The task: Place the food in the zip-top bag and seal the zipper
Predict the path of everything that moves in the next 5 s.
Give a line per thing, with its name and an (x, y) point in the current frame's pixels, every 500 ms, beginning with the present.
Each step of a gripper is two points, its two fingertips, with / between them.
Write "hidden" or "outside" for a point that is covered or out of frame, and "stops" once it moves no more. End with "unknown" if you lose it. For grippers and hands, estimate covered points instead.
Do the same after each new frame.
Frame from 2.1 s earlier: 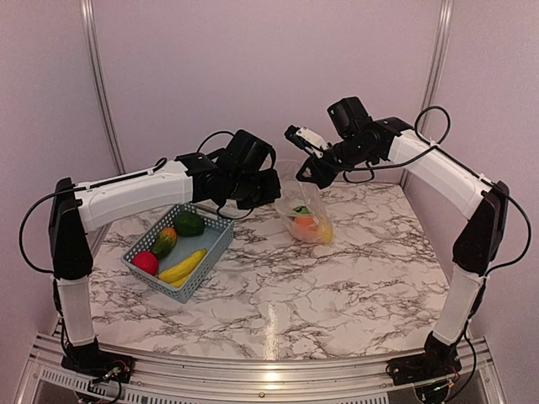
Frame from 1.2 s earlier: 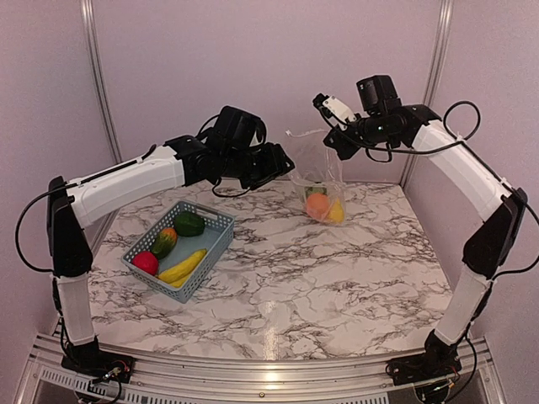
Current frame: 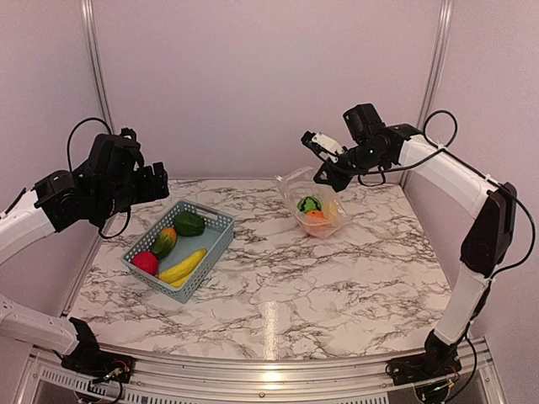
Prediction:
clear zip-top bag: (313, 204) (314, 210) (314, 213) (315, 214) (315, 214) (314, 213) (311, 209) (307, 205) (305, 204) (305, 199) (310, 190)
yellow banana bunch: (183, 268) (183, 268) (183, 268) (182, 267) (181, 267) (197, 242) (237, 188) (279, 151) (299, 149) (297, 162) (299, 158)
red apple: (145, 263) (145, 263) (145, 263) (145, 263) (144, 263) (149, 262) (163, 264) (176, 263) (179, 261) (172, 268) (170, 274)
small striped watermelon: (309, 207) (307, 209) (307, 210) (308, 210) (308, 210) (307, 211) (303, 213) (298, 216) (292, 218) (294, 218) (311, 210)
orange fruit: (314, 221) (313, 223) (313, 224) (314, 224) (315, 225) (314, 226) (311, 228) (307, 230) (302, 232) (298, 230) (302, 218)
yellow lemon: (331, 216) (332, 218) (332, 219) (332, 219) (333, 219) (332, 220) (328, 222) (322, 226) (316, 231) (315, 237) (321, 233)
robot's left gripper: (132, 183)/(166, 176) (140, 233)/(164, 233) (171, 248)/(187, 252) (182, 259)/(195, 264) (188, 258)/(196, 261) (184, 225)/(192, 228) (210, 169)/(218, 169) (272, 143)/(278, 142) (288, 142)/(293, 139) (282, 161)/(289, 159) (289, 150)/(298, 146)
robot's right gripper: (317, 180)/(317, 180) (317, 194)/(317, 194) (317, 198)/(317, 198) (319, 198)/(319, 198) (320, 198)/(320, 198) (323, 195)/(323, 195) (317, 186)/(317, 186) (309, 176)/(309, 176) (312, 171)/(312, 171) (315, 164)/(315, 164) (318, 147)/(318, 147)

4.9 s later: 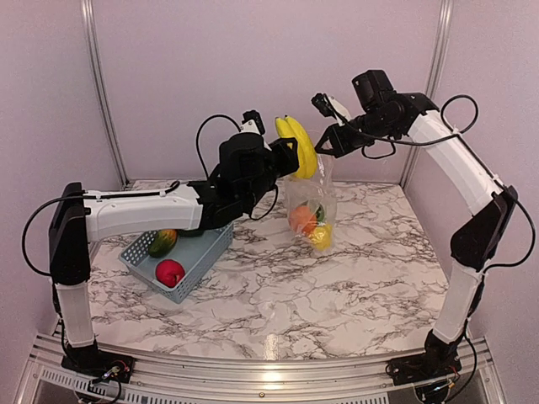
clear zip-top bag: (310, 191) (309, 184) (303, 185) (298, 178) (291, 173) (299, 173) (309, 174) (316, 188) (313, 198) (313, 200) (311, 204)
yellow banana bunch: (297, 148) (306, 198) (302, 201) (299, 194) (295, 189) (302, 194) (309, 200) (320, 213) (323, 221) stops
small striped watermelon: (313, 212) (300, 200) (283, 202) (270, 195) (251, 190) (268, 189) (286, 187) (300, 202) (304, 205) (301, 207) (300, 209)
orange fruit: (302, 219) (301, 215) (294, 218) (281, 209) (262, 201) (278, 203) (295, 204) (310, 216) (315, 219) stops
yellow lemon: (320, 237) (323, 219) (313, 222) (298, 221) (278, 223) (296, 220) (316, 216) (335, 220) (339, 221) (337, 223) (336, 227)
robot's left gripper: (286, 147)/(294, 143) (283, 159)/(305, 151) (267, 145)/(283, 136) (285, 182)/(285, 182) (303, 145)/(303, 145) (303, 168)/(303, 168) (303, 159)/(303, 159) (287, 191)/(296, 184) (216, 192)/(238, 185) (153, 234)/(181, 230) (143, 263)/(172, 263)
robot's right gripper: (317, 150)/(317, 150) (316, 149)/(316, 149) (317, 146)/(317, 146) (316, 145)/(316, 145) (329, 137)/(329, 137) (332, 146)/(332, 146) (332, 141)/(332, 141) (327, 152)/(327, 152) (314, 171)/(314, 171) (315, 173)/(315, 173) (311, 179)/(311, 179)

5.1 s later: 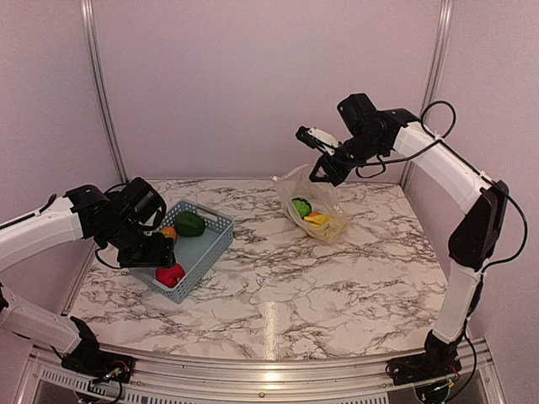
red apple: (169, 274) (169, 274) (170, 274) (170, 274) (171, 272) (175, 248) (192, 192) (240, 160) (296, 169) (300, 180) (298, 194)
small striped watermelon: (300, 209) (300, 209) (300, 209) (300, 209) (300, 209) (300, 209) (299, 210) (292, 214) stops
robot's left gripper: (145, 264)/(174, 263) (151, 267)/(178, 265) (154, 270)/(180, 269) (157, 270)/(182, 270) (160, 272)/(186, 272) (162, 239)/(186, 238) (180, 190)/(202, 183) (231, 157)/(251, 149) (285, 169)/(305, 165) (286, 182)/(308, 178) (278, 173)/(311, 166)

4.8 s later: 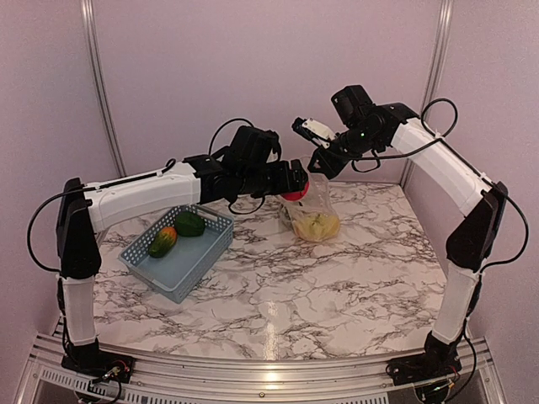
clear zip-top bag: (308, 201) (308, 198) (307, 198) (308, 198) (307, 197) (311, 195) (325, 189) (322, 196) (318, 202) stops
yellow banana bunch: (315, 226) (317, 226) (318, 226) (318, 226) (317, 223) (318, 218) (338, 207) (334, 213) (330, 220) stops
red apple: (293, 185) (303, 205) (302, 213) (302, 215) (306, 207) (302, 208) (320, 203) (315, 211) (310, 219) stops
small striped watermelon: (291, 215) (292, 210) (292, 210) (292, 210) (288, 207) (279, 209) (296, 202) (293, 207) (289, 213) stops
orange fruit: (305, 226) (305, 225) (305, 225) (305, 225) (298, 223) (294, 227) (318, 214) (315, 220) (312, 226) stops
yellow lemon: (330, 225) (331, 225) (331, 225) (331, 225) (324, 231) (316, 235) (336, 215) (333, 221) (329, 227) stops
robot's left gripper: (276, 183)/(305, 178) (271, 155)/(305, 146) (243, 161)/(261, 155) (272, 193)/(287, 188) (289, 181)/(289, 181) (286, 177)/(303, 171) (241, 186)/(275, 182) (180, 196)/(211, 200) (153, 223)/(175, 232) (151, 229)/(170, 239) (156, 230)/(175, 240)
robot's right gripper: (310, 170)/(310, 170) (311, 169)/(311, 169) (310, 169)/(310, 169) (311, 170)/(311, 170) (320, 167)/(320, 167) (334, 152)/(334, 152) (335, 151)/(335, 151) (326, 168)/(326, 168) (321, 173)/(321, 173) stops

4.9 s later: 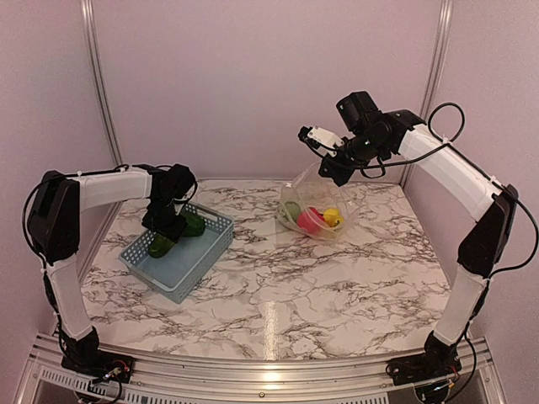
clear zip-top bag: (318, 203) (318, 203) (318, 204) (318, 204) (315, 202) (312, 201) (315, 199) (319, 194) (333, 192) (329, 195) (310, 203)
yellow banana bunch: (330, 220) (330, 220) (330, 220) (330, 220) (328, 220) (323, 221) (322, 222) (322, 221) (340, 217) (336, 221) (313, 228)
red apple: (310, 220) (309, 220) (309, 221) (309, 221) (308, 220) (305, 218) (306, 216) (308, 210) (326, 206) (326, 208) (302, 213)
green-orange mango: (163, 242) (163, 242) (163, 242) (190, 200) (233, 164) (287, 152) (313, 153) (294, 160) (279, 155) (270, 152) (287, 160)
small striped watermelon: (289, 213) (289, 213) (289, 213) (289, 213) (287, 213) (283, 214) (282, 213) (284, 208) (311, 201) (323, 201) (297, 208)
yellow lemon: (329, 227) (329, 228) (329, 228) (329, 228) (327, 228) (323, 229) (322, 228) (324, 224) (348, 216) (357, 220) (334, 227)
robot's left gripper: (156, 230)/(175, 240) (155, 232)/(173, 242) (157, 238)/(172, 247) (173, 198)/(191, 203) (232, 165)/(252, 165) (292, 142)/(308, 140) (307, 150)/(324, 148) (287, 160)/(306, 158) (270, 143)/(289, 139) (261, 150)/(280, 145) (286, 159)/(303, 155)
robot's right gripper: (321, 174)/(321, 174) (321, 176)/(321, 176) (321, 176)/(321, 176) (322, 176)/(322, 176) (318, 172)/(318, 172) (316, 164)/(316, 164) (323, 160)/(323, 160) (334, 156)/(334, 156) (358, 133)/(358, 133) (322, 169)/(322, 169) (304, 167)/(304, 167)

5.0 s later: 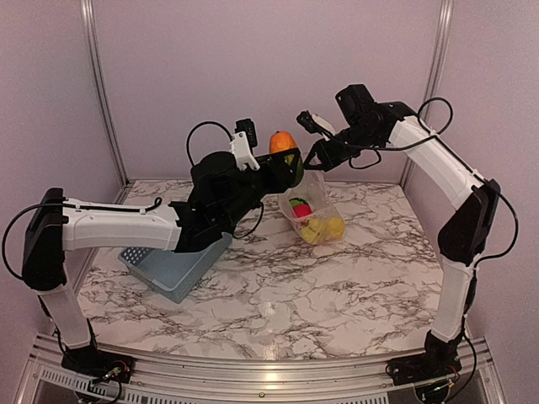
clear zip-top bag: (310, 203) (312, 202) (313, 201) (311, 197) (309, 193) (309, 196) (310, 199) (311, 192) (310, 189) (309, 204) (321, 191)
yellow banana bunch: (313, 228) (311, 226) (309, 225) (311, 223) (314, 223) (316, 224) (318, 226) (321, 218) (324, 215) (322, 228) (332, 216)
green-orange mango: (286, 159) (295, 172) (300, 185) (301, 195) (302, 198) (301, 203) (301, 210) (306, 198) (314, 193) (314, 215) (318, 206)
small striped watermelon: (297, 208) hidden hidden hidden (297, 210) hidden hidden hidden (275, 213) (274, 224) (285, 216)
orange fruit: hidden hidden hidden hidden hidden hidden (302, 226) (300, 224) (296, 225) (293, 236) (305, 228)
yellow lemon: (334, 227) (333, 229) (333, 230) (332, 227) (329, 223) (329, 224) (329, 225) (325, 224) (318, 228) (315, 236) (325, 227)
robot's left gripper: (280, 157)/(298, 153) (292, 173)/(310, 169) (285, 182)/(311, 170) (278, 146)/(310, 136) (270, 184)/(290, 178) (291, 195)/(293, 194) (293, 193)/(293, 193) (294, 194)/(294, 194) (310, 158)/(310, 158) (302, 191)/(302, 191) (285, 182)/(304, 175)
robot's right gripper: (305, 167)/(305, 167) (304, 166)/(304, 166) (310, 161)/(310, 161) (313, 157)/(313, 157) (311, 158)/(311, 158) (311, 168)/(314, 167) (326, 173)/(329, 171) (329, 178)/(329, 178) (342, 143)/(342, 143) (333, 168)/(340, 163) (342, 149)/(342, 149)

